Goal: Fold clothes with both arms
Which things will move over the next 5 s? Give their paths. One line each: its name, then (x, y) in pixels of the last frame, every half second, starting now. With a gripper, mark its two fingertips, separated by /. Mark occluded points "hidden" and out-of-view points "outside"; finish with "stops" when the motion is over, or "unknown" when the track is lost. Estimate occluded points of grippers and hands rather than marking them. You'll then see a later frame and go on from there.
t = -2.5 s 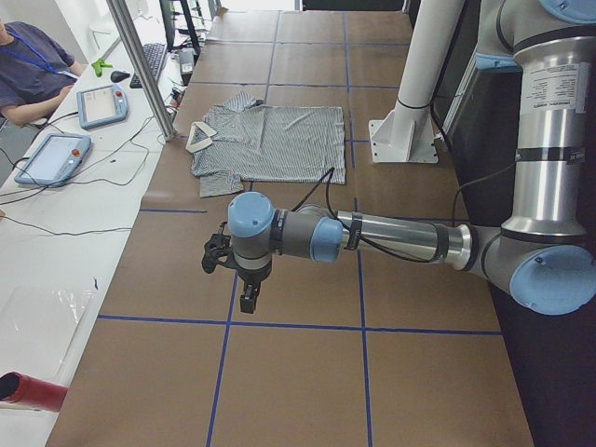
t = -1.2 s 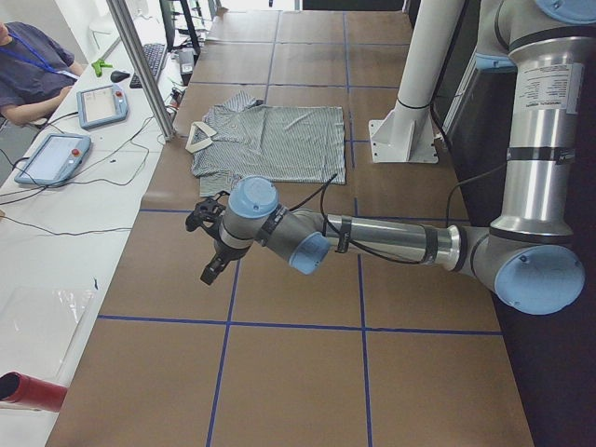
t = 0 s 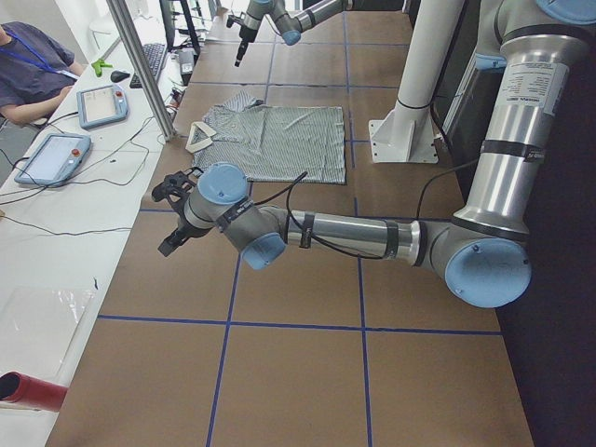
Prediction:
robot's left gripper: (168, 250)/(194, 229) (168, 250)/(195, 228) (169, 250)/(195, 229) (170, 252)/(196, 230) (170, 253)/(196, 232) (171, 254)/(197, 232) (171, 254)/(197, 232) (171, 254)/(197, 232) (171, 249)/(197, 228) (172, 222)/(198, 205) (182, 188)/(198, 168)
robot's right gripper: (238, 67)/(240, 61) (238, 89)/(241, 84) (241, 96)/(243, 90) (242, 97)/(244, 92) (241, 95)/(241, 95) (234, 97)/(234, 97) (230, 110)/(230, 110) (229, 115)/(229, 114) (224, 114)/(229, 108) (220, 89)/(225, 78) (227, 60)/(228, 51)

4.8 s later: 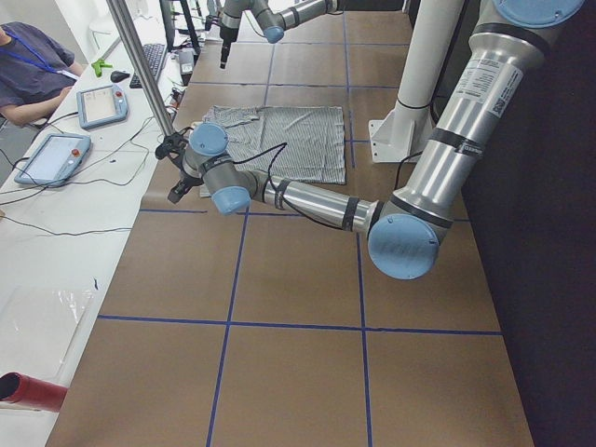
robot's left gripper: (176, 200)/(196, 181) (196, 181)/(206, 161) (198, 190)/(203, 172) (195, 194)/(200, 181) (195, 196)/(200, 184) (196, 198)/(200, 187) (198, 198)/(202, 188) (201, 198)/(204, 188) (203, 198)/(206, 188) (204, 194)/(205, 191) (205, 179)/(205, 178)
robot's right gripper: (223, 70)/(225, 61) (235, 46)/(234, 38) (238, 43)/(237, 35) stops

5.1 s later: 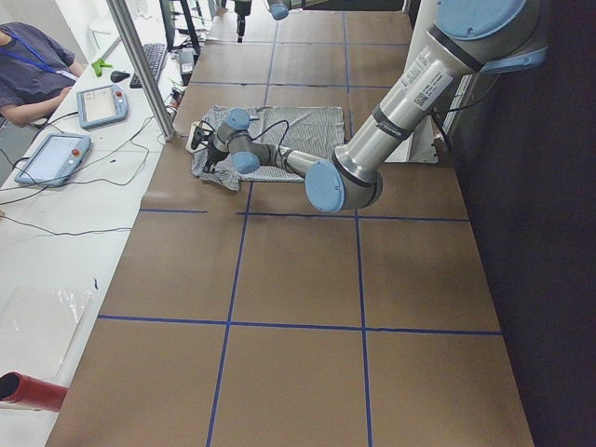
robot's left gripper: (206, 173)/(206, 173) (221, 150)/(221, 150) (221, 149)/(221, 148) (230, 143)/(235, 131) (255, 145)/(263, 127) (297, 154)/(303, 135) (327, 174)/(330, 156) (339, 181)/(339, 171) (340, 184)/(340, 176) (340, 185)/(340, 177) (340, 182)/(340, 181)
robot's right gripper: (241, 45)/(240, 37) (241, 45)/(240, 37) (241, 45)/(240, 37) (241, 48)/(242, 41) (268, 65)/(272, 60) (313, 79)/(317, 74) (332, 89)/(336, 82) stops

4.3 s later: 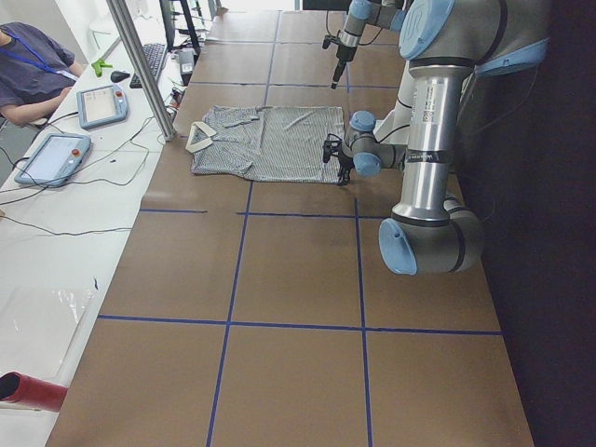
robot's right gripper: (333, 89)/(337, 82) (333, 89)/(337, 82) (333, 90)/(337, 83) (335, 98)/(338, 92) (338, 106)/(341, 100) (341, 109)/(343, 104) (340, 109)/(341, 104) (339, 110)/(341, 105) (338, 114)/(339, 109) stops

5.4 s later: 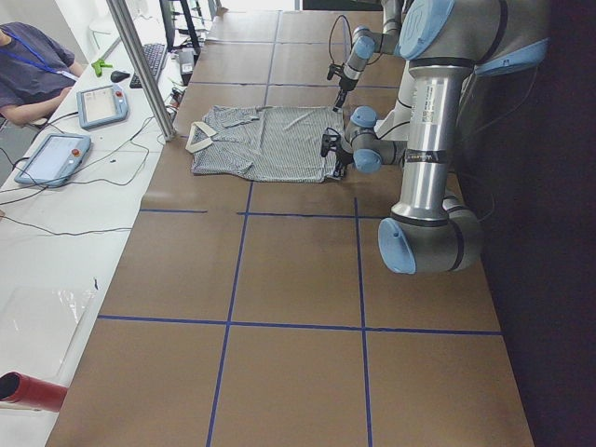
striped polo shirt: (268, 143) (268, 143) (268, 143) (270, 139) (279, 135) (288, 132) (279, 136) (272, 138) (269, 139) stops
robot's left gripper: (335, 176)/(335, 176) (335, 176)/(335, 176) (335, 176)/(335, 176) (335, 173)/(335, 173) (352, 140)/(352, 140) (355, 115)/(355, 115) (320, 114)/(320, 114) (277, 123)/(277, 123) (243, 142)/(243, 142) (233, 162)/(233, 162) (235, 168)/(235, 168)
robot's right gripper: (335, 112)/(336, 107) (336, 112)/(336, 108) (336, 111)/(336, 109) (337, 107)/(337, 107) (347, 75)/(347, 75) (347, 63)/(347, 63) (322, 62)/(322, 62) (291, 67)/(291, 67) (262, 86)/(262, 86) (254, 98)/(254, 98) (254, 101)/(255, 101)

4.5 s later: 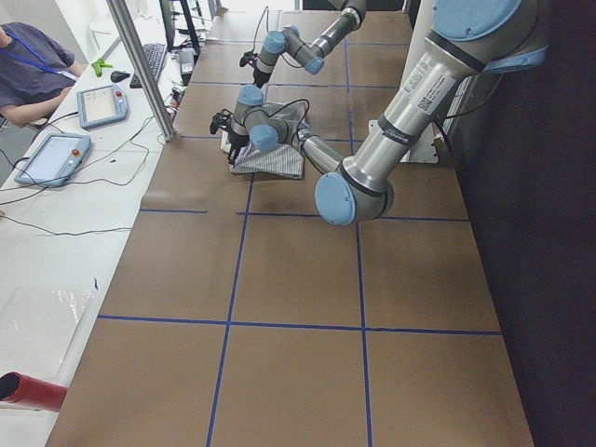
striped polo shirt: (266, 140) (266, 140) (266, 140) (266, 140) (266, 140) (266, 140) (266, 140) (266, 140) (263, 146) (256, 156) (248, 162)
robot's left gripper: (232, 164)/(232, 164) (235, 168)/(236, 168) (239, 168)/(245, 159) (265, 172)/(273, 155) (291, 178)/(293, 167) (293, 178)/(295, 170) (295, 177)/(296, 171) (299, 174)/(299, 173) (287, 177)/(287, 177) (234, 194)/(234, 194) (195, 196)/(195, 196)
robot's right gripper: (254, 99)/(254, 99) (254, 101)/(255, 101) (251, 99)/(254, 92) (253, 91)/(257, 81) stops

